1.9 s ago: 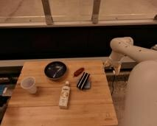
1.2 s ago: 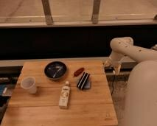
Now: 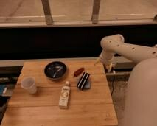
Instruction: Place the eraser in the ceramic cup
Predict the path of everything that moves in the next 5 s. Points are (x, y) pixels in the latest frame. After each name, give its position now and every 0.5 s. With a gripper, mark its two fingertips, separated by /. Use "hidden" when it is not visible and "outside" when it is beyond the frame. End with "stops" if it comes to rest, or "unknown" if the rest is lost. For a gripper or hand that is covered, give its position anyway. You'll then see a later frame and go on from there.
black striped eraser: (83, 81) (83, 81) (83, 81) (83, 81) (83, 81) (83, 82) (83, 78) (80, 74) (72, 71) (64, 67) (62, 67)
robot's right gripper: (96, 66)/(109, 71) (83, 67)/(96, 71) (78, 73)/(91, 76) (81, 74)/(93, 76) (82, 75)/(94, 78) (83, 79)/(89, 80) (86, 78)/(87, 78) (87, 67)/(88, 68) (76, 59)/(77, 60) (64, 61)/(65, 61) (64, 61)/(65, 61)

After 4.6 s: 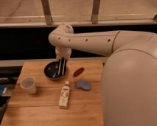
black striped eraser: (62, 67) (62, 67) (61, 67) (61, 67) (61, 67) (61, 67) (58, 66) (47, 65) (37, 64) (32, 69) (27, 74)
robot's right gripper: (64, 60)/(65, 60) (64, 61)/(65, 61) (63, 61)/(65, 61) (64, 61)/(65, 61) (64, 61)/(65, 61) (64, 61)/(65, 61) (62, 60)/(63, 60) (44, 57)/(46, 57) (40, 57)/(41, 57) (34, 63)/(36, 63) (28, 68)/(29, 68)

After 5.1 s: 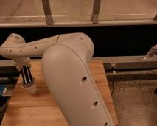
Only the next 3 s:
black striped eraser: (27, 75) (26, 76) (27, 77) (27, 78) (27, 79) stops
robot's right gripper: (26, 69)/(28, 68) (25, 69)/(26, 69) (27, 70)/(28, 69) (27, 70)/(29, 70) (21, 73)/(34, 69) (18, 74)/(37, 69) (18, 73)/(36, 68)

